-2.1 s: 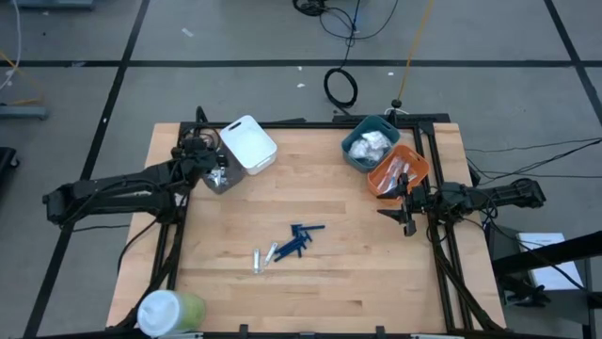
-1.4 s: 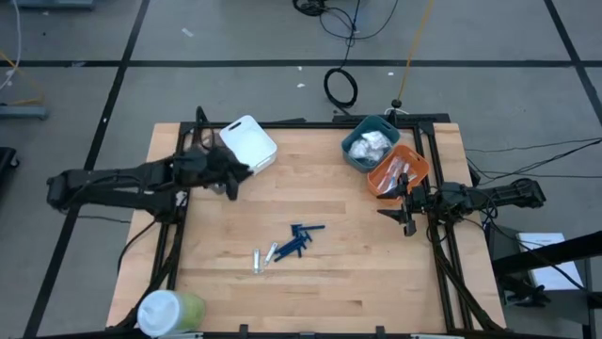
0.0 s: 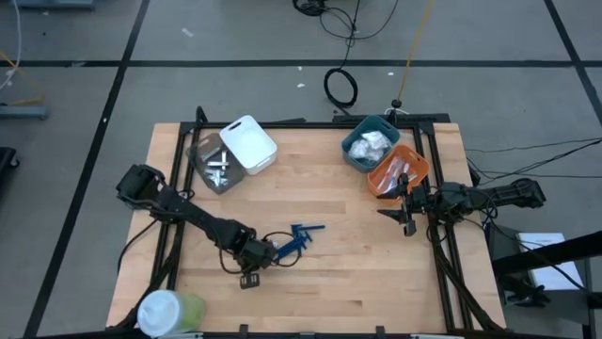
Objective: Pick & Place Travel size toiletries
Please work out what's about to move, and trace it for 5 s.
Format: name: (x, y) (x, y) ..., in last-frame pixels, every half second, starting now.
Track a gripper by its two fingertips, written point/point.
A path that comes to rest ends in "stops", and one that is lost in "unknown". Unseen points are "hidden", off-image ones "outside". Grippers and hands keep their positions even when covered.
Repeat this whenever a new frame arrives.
robot's left gripper: (253, 268)/(253, 268) (245, 238)/(245, 238) (242, 223)/(245, 227) (247, 222)/(254, 232) (250, 224)/(255, 232) (255, 227)/(256, 229) (267, 196)/(268, 198) (267, 195)/(267, 197) (256, 187)/(257, 189) (220, 147)/(222, 148) (215, 146)/(217, 146)

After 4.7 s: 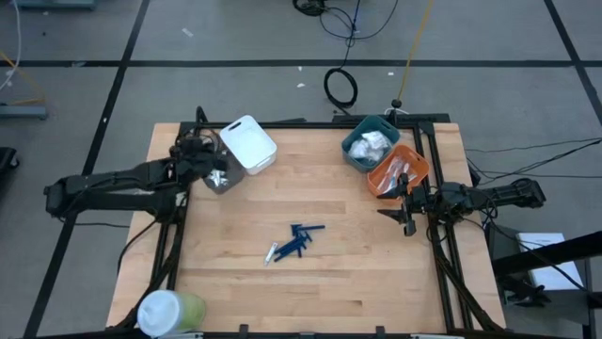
white toothpaste tube: (271, 253) (271, 253) (271, 253) (271, 253) (271, 253) (271, 253) (271, 253) hidden hidden (259, 249) (254, 249)
robot's left gripper: (212, 143)/(214, 143) (214, 148)/(216, 148) (218, 157)/(220, 158) (218, 158)/(220, 159) (214, 158)/(224, 161) (242, 169)/(248, 175) (270, 209)/(271, 218) (272, 243)/(275, 253) (270, 244)/(275, 252) (252, 237)/(258, 245) (244, 239)/(252, 245)

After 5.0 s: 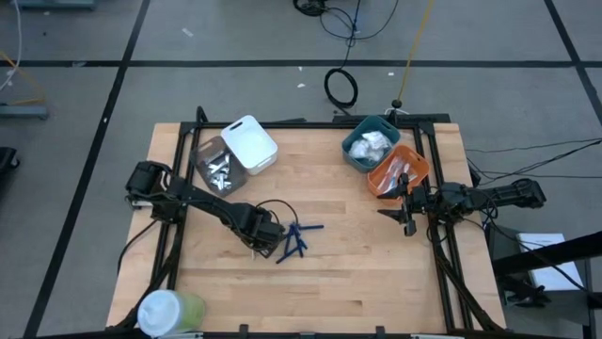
robot's left gripper: (244, 239)/(252, 245) (245, 244)/(249, 246) (258, 239)/(259, 241) (284, 231)/(283, 234) (280, 199)/(280, 201) (253, 167)/(254, 169) (221, 147)/(223, 148) (217, 154)/(219, 154) (217, 156)/(220, 157) (217, 158)/(222, 159) (220, 159)/(225, 160)

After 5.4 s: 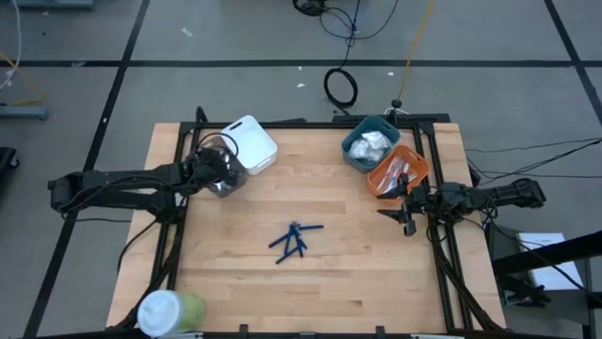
blue disposable razor: (289, 239) (289, 239) (289, 239) (289, 239) hidden hidden hidden hidden hidden (277, 177) (271, 149)
robot's left gripper: (223, 161)/(228, 163) (253, 153)/(256, 156) (281, 195)/(282, 199) (284, 228)/(285, 233) (284, 225)/(289, 235) (286, 226)/(293, 237) (287, 229)/(291, 235) (289, 232)/(289, 232) (291, 218)/(292, 218) (277, 178)/(277, 178) (267, 150)/(268, 151)

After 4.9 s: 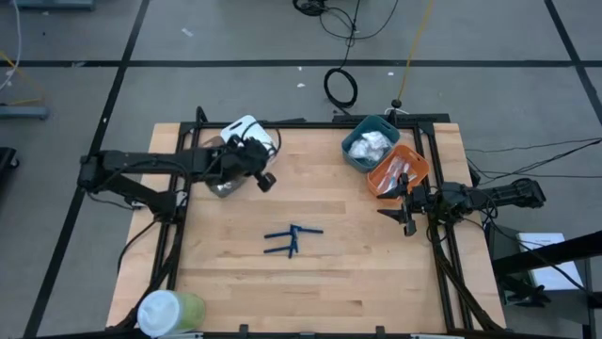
blue disposable razor: (271, 149) hidden hidden hidden hidden hidden hidden hidden (252, 149) stops
robot's left gripper: (269, 155)/(270, 156) (253, 129)/(254, 129) (246, 122)/(247, 122) (250, 136)/(252, 137) (245, 137)/(249, 139) (255, 141)/(265, 146) (289, 190)/(288, 203) (278, 225)/(277, 235) (284, 228)/(283, 237) (281, 214)/(281, 221) (281, 217)/(281, 219)

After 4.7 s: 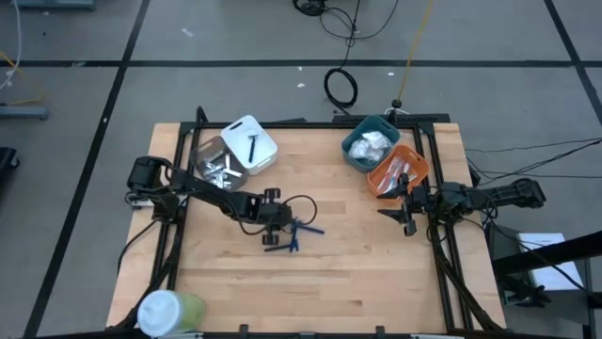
blue disposable razor: (281, 229) (280, 219) (279, 194) hidden hidden hidden hidden (262, 145) stops
robot's left gripper: (281, 216)/(281, 221) (280, 216)/(280, 217) (285, 202)/(285, 203) (271, 158)/(271, 159) (248, 132)/(250, 133) (248, 136)/(250, 136) (247, 136)/(250, 136) (252, 138)/(263, 143) (287, 161)/(290, 174) (293, 191)/(295, 205) (314, 209)/(312, 223)

